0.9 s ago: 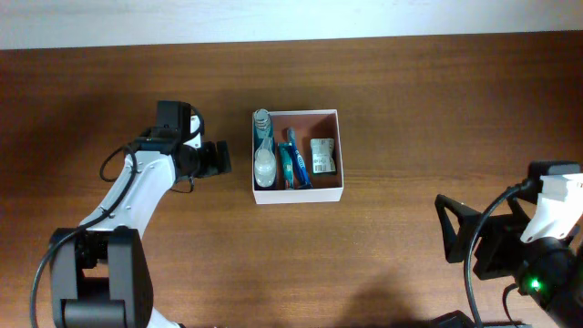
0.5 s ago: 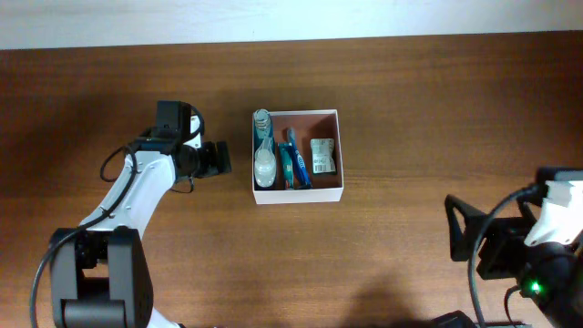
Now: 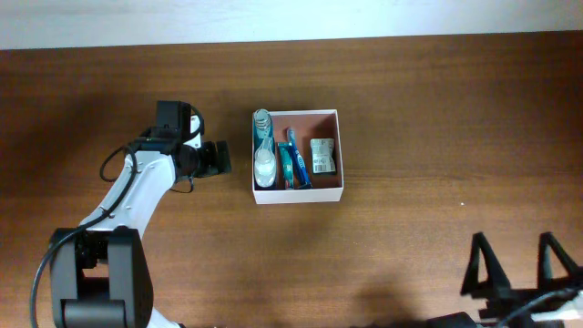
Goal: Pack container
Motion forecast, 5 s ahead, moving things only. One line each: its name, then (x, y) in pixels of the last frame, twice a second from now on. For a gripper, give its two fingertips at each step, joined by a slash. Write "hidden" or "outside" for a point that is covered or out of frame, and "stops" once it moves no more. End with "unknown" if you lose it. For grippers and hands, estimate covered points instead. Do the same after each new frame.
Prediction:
robot's left gripper: (189, 169)/(229, 161) (189, 170)/(229, 161) (189, 169)/(229, 161) (189, 170)/(229, 161) (189, 169)/(229, 161) (189, 170)/(229, 161) (189, 169)/(228, 160) (135, 150)/(191, 145) (117, 273)/(178, 273) (127, 292)/(184, 289) (134, 215)/(188, 216)
robot's right gripper: (477, 229)/(536, 231) (444, 189)/(494, 192) (427, 186)/(474, 188) (407, 194)/(456, 189) (400, 202)/(446, 197) stops

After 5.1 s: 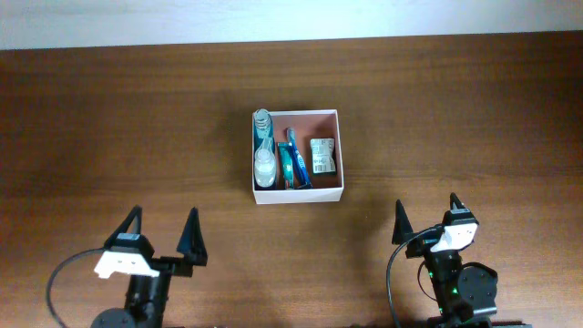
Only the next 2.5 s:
robot's left gripper: (140, 205)/(192, 207) (161, 202)/(210, 209) (148, 209)/(198, 207) stops

